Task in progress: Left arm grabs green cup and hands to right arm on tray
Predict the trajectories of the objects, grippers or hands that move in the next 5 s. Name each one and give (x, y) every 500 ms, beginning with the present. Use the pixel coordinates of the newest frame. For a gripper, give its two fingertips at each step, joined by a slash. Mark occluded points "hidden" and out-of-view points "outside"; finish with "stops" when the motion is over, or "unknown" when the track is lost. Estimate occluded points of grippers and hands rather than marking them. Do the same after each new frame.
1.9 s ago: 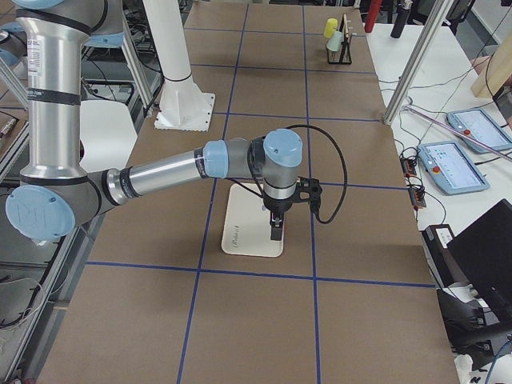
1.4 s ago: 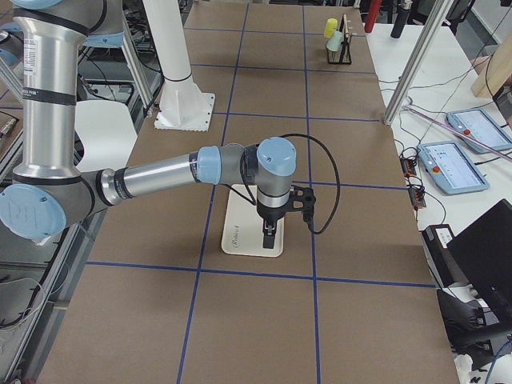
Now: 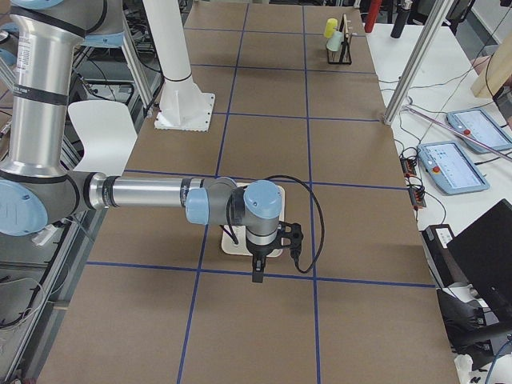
robot's left gripper: outside outside outside outside (295, 4)/(293, 10) (312, 20)/(312, 28) (323, 31)/(323, 40) (328, 35)/(327, 44) (329, 36)/(329, 45) (330, 36)/(331, 45) (336, 34)/(337, 43)
robot's right gripper: (260, 248)/(258, 276) (261, 247)/(259, 275) (262, 246)/(260, 274) (261, 243)/(260, 271) (267, 237)/(268, 265) stops

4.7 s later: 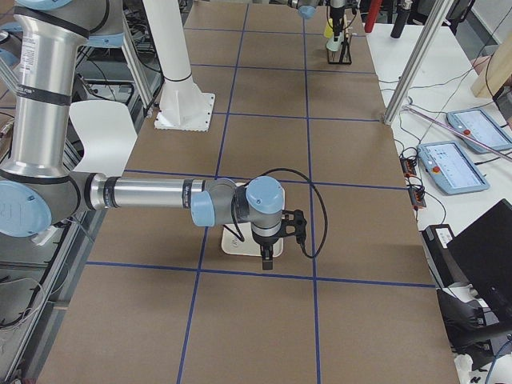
pale green cup: (335, 41) (334, 41) (334, 42) (334, 41) (332, 34) (328, 20) (317, 25) (302, 43) (298, 44) (298, 39) (298, 34)
robot's left gripper: (334, 35)/(335, 44) (336, 34)/(336, 43) (336, 34)/(337, 43) (337, 35)/(337, 43) (336, 31)/(337, 38) (332, 14)/(333, 20) (317, 18)/(320, 23) (300, 40)/(305, 41) (301, 51)/(310, 46) (305, 48)/(317, 39) (296, 42)/(308, 33)
robot's right gripper: (266, 236)/(267, 263) (266, 235)/(268, 262) (266, 235)/(268, 262) (266, 235)/(268, 262) (266, 235)/(268, 262) (267, 233)/(269, 260) (277, 214)/(281, 239) (296, 164)/(297, 187) (295, 109)/(291, 131) (287, 72)/(283, 96) (285, 49)/(281, 73)

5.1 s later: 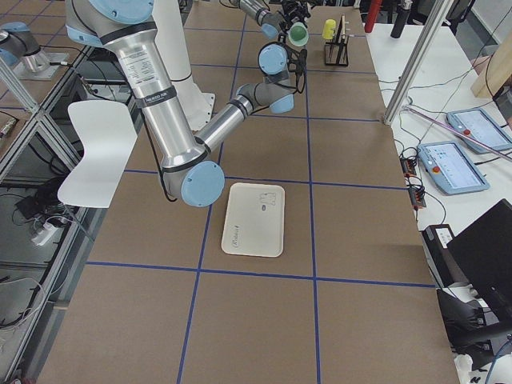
pale green cup: (298, 33) (296, 29) (293, 25) (290, 23) (287, 25) (284, 27) (283, 28) (281, 30) (280, 30) (278, 30) hidden
robot's left gripper: (295, 40)/(306, 31) (293, 35)/(305, 26) (289, 31)/(301, 22) (286, 30)/(298, 22) (282, 33)/(295, 25) (279, 33)/(292, 26) (278, 35)/(292, 27) (277, 37)/(290, 30) (275, 38)/(289, 30) (272, 37)/(291, 26) (281, 31)/(299, 18)
robot's right gripper: (283, 45)/(278, 68) (276, 38)/(271, 60) (278, 37)/(272, 58) (281, 34)/(276, 55) (282, 33)/(276, 54) (282, 33)/(277, 53) (281, 31)/(276, 50) (279, 32)/(276, 44) (277, 37)/(277, 39) (276, 40)/(276, 41) (277, 69)/(277, 70)

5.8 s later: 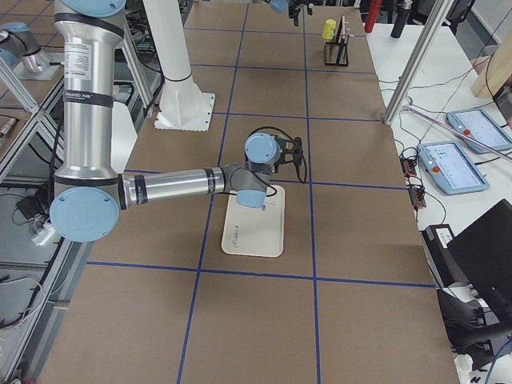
robot's left gripper: (297, 29)/(310, 18) (300, 28)/(313, 20) (301, 28)/(314, 21) (301, 28)/(314, 21) (301, 28)/(314, 22) (301, 28)/(314, 22) (304, 26)/(316, 19) (306, 18)/(311, 18) (297, 3)/(295, 11) outside outside
robot's right gripper: (278, 150)/(278, 151) (272, 181)/(272, 182) (258, 216)/(258, 217) (253, 221)/(253, 222) (251, 221)/(251, 222) (254, 213)/(253, 226) (261, 202)/(259, 226) (277, 210)/(279, 236) (296, 206)/(301, 232) stops

